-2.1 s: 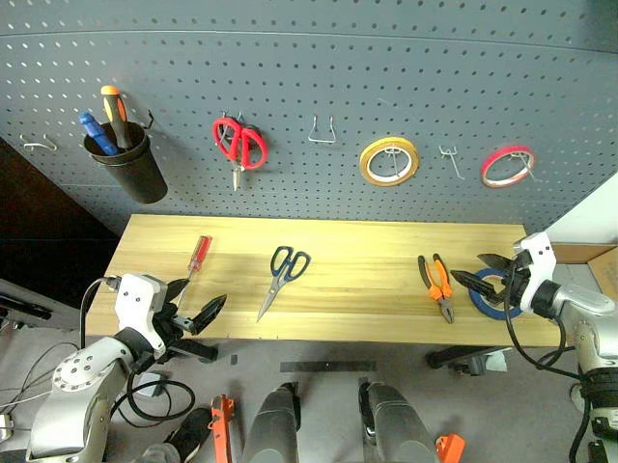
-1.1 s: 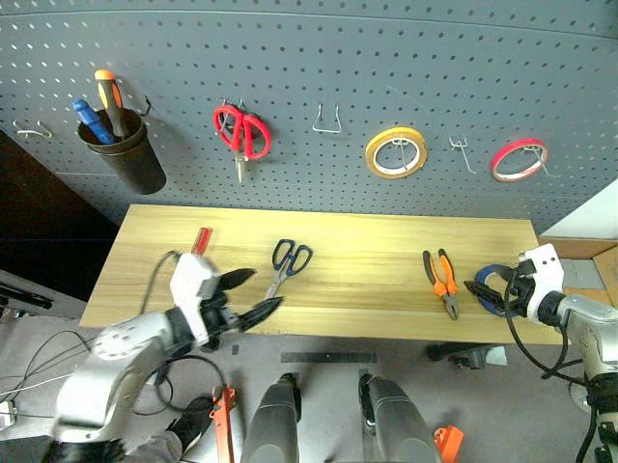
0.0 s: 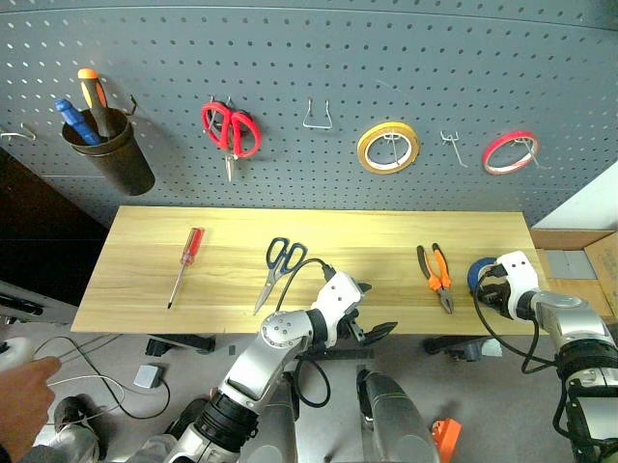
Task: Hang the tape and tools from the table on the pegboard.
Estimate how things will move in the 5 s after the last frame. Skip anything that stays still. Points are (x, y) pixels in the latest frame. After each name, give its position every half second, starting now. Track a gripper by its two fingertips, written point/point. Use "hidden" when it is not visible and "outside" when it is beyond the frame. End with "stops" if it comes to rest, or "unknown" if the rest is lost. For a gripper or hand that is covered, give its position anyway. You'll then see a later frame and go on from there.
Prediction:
blue tape roll: (492, 283) (483, 252) (480, 186) (464, 163) (444, 149) (441, 145) (430, 145) (434, 145) (438, 146) stops
orange and black pliers: (437, 277) (436, 271) (430, 265) (430, 265) (431, 266) (433, 266) (426, 263) (428, 264) (430, 264) (431, 264) (388, 242)
blue-handled scissors: (279, 270) (276, 267) (270, 267) (270, 267) (271, 267) (273, 265) (267, 266) (269, 265) stops
red-handled screwdriver: (186, 264) (181, 264) (173, 267) (173, 267) (174, 267) (175, 265) (170, 268) (172, 266) stops
left gripper: (372, 287)/(398, 323) (347, 260)/(375, 294) (323, 232)/(352, 266) (319, 238)/(348, 271) (314, 236)/(344, 269) (311, 237)/(341, 269) (305, 246)/(335, 278) (305, 250)/(334, 282) (304, 254)/(334, 286) (303, 255)/(332, 286) (284, 243)/(317, 271)
right gripper: (474, 292)/(491, 281) (468, 267)/(481, 259) (451, 207)/(469, 199) (432, 183)/(451, 175) (411, 173)/(431, 163) (404, 201)/(435, 187) (425, 276)/(457, 265) (422, 273)/(451, 265) (420, 271)/(446, 265) (423, 269)/(442, 264) (379, 251)/(398, 239)

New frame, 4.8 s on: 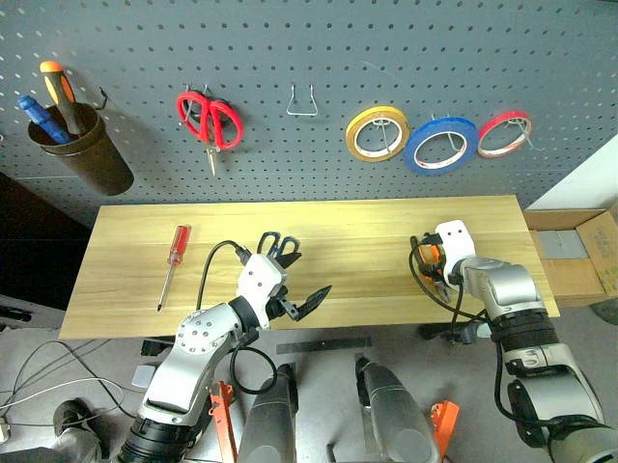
blue tape roll: (440, 146) (445, 145) (455, 145) stops
orange and black pliers: (432, 264) (323, 209) (286, 45) (289, 37) (292, 29) (304, 42) (300, 65) (308, 74) (317, 82) stops
left gripper: (301, 254)/(332, 286) (257, 227)/(295, 250) (251, 216)/(292, 238) (246, 195)/(293, 217) (241, 174)/(293, 196) (241, 171)/(294, 194) (240, 170)/(294, 192) (228, 174)/(281, 190) (232, 208)/(275, 221) (245, 247)/(276, 257) (262, 266)/(286, 276)
right gripper: (424, 268)/(441, 263) (313, 225)/(334, 203) (262, 49)/(301, 21) (263, 38)/(301, 13) (263, 26)/(301, 5) (278, 40)/(317, 18) (282, 76)/(318, 50) (276, 91)/(328, 60) (300, 157)/(345, 123) (322, 254)/(348, 218) (329, 296)/(349, 259)

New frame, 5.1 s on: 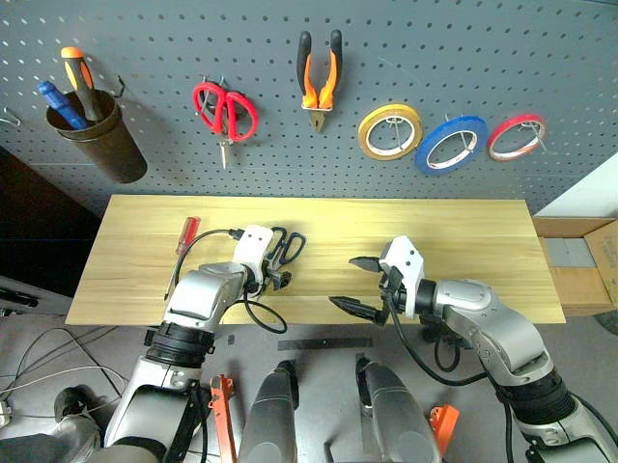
blue tape roll: (451, 146) (451, 146) (446, 144) (451, 145) (456, 146) (458, 147) (458, 147) (448, 146) (465, 151) (458, 150) (455, 148)
orange and black pliers: (319, 81) (319, 81) (313, 81) (319, 81) (323, 81) (326, 81) (327, 82) (316, 82) (338, 83) (329, 82) (324, 80)
blue-handled scissors: (278, 261) (278, 261) (276, 261) (251, 220) (223, 168) (216, 150) (228, 150) (218, 145) (239, 133) (234, 137) (227, 138)
left gripper: (266, 267)/(289, 277) (270, 267)/(285, 271) (266, 275)/(273, 278) (245, 237)/(253, 241) (221, 193)/(231, 197) (216, 175)/(226, 180) (227, 171)/(237, 175) (186, 207)/(219, 201) (127, 266)/(169, 264) (155, 236)/(195, 239) (174, 236)/(210, 240)
right gripper: (328, 297)/(349, 260) (329, 299)/(350, 262) (328, 291)/(349, 255) (324, 256)/(347, 220) (317, 219)/(343, 182) (314, 201)/(343, 163) (312, 201)/(341, 164) (313, 200)/(344, 162) (304, 211)/(335, 174) (299, 221)/(329, 183) (298, 228)/(327, 191)

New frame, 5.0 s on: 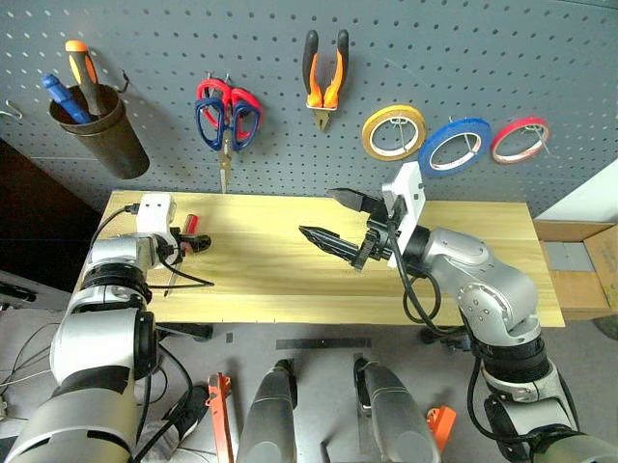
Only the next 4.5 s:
blue tape roll: (455, 148) (464, 138) (463, 137) (472, 140) (464, 155) (463, 165) (461, 165) (449, 161) (436, 179) (428, 198)
orange and black pliers: (324, 80) (329, 66) (324, 65) (337, 65) (341, 85) (346, 96) (345, 97) (329, 97) (327, 127) (327, 149)
blue-handled scissors: (227, 138) (223, 126) (222, 126) (234, 124) (242, 137) (249, 141) (249, 142) (238, 146) (248, 168) (254, 185)
red-handled screwdriver: (182, 252) (181, 245) (192, 249) (193, 233) (91, 116) (41, 0) (85, 43) (127, 97) (155, 130) (171, 153)
left gripper: (174, 236)/(210, 240) (180, 228)/(212, 231) (190, 233)/(203, 235) (191, 213)/(206, 218) (76, 102)/(102, 100) (14, 0)/(39, 0) (64, 23)/(91, 22) (77, 52)/(137, 59) (194, 154)/(235, 176) (199, 231)/(238, 232)
right gripper: (298, 228)/(327, 191) (302, 228)/(331, 192) (304, 228)/(333, 193) (300, 235)/(323, 195) (274, 178)/(303, 130) (270, 184)/(297, 134) (274, 189)/(301, 141) (278, 192)/(306, 144) (330, 217)/(353, 180) (389, 214)/(423, 205)

